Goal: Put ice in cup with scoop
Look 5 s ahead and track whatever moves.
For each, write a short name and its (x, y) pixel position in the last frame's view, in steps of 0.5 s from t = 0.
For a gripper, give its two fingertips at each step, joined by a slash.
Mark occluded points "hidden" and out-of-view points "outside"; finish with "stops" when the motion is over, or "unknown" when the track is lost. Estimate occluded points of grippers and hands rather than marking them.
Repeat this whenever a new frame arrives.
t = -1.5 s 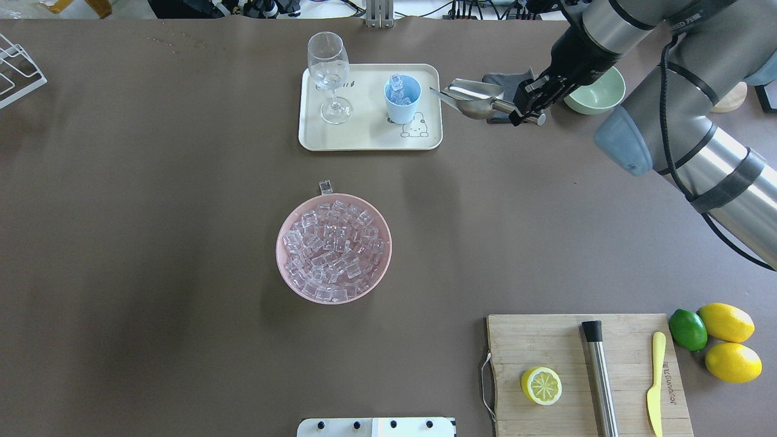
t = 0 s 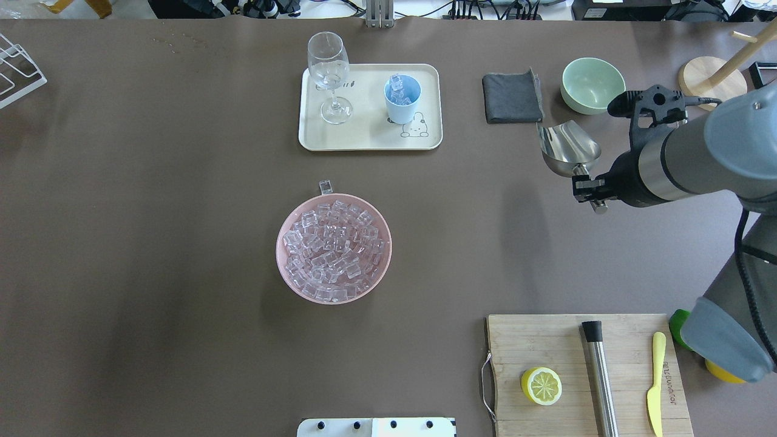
metal ice scoop: (572, 155) (567, 171) (563, 187) (560, 196) (557, 203) (555, 209) (553, 215) (552, 217) stops
robot's right gripper: (578, 196)/(591, 196) (578, 223)/(590, 223) (567, 237)/(578, 236) (554, 241)/(565, 241) (553, 252)/(564, 252) (553, 260)/(563, 260) (551, 265)/(561, 266) (537, 269)/(574, 270) (537, 265)/(583, 266) (572, 245)/(620, 244) (657, 243)/(705, 240)

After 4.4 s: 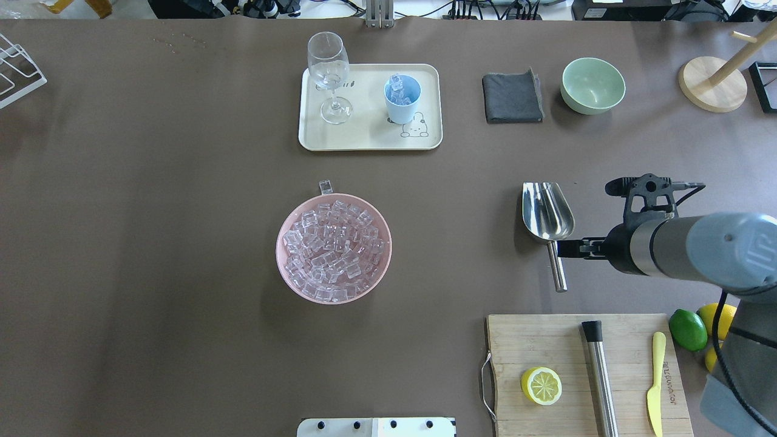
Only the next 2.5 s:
robot's right gripper: (561, 248)/(608, 248) (633, 244)/(681, 241) (764, 227)/outside outside outside outside

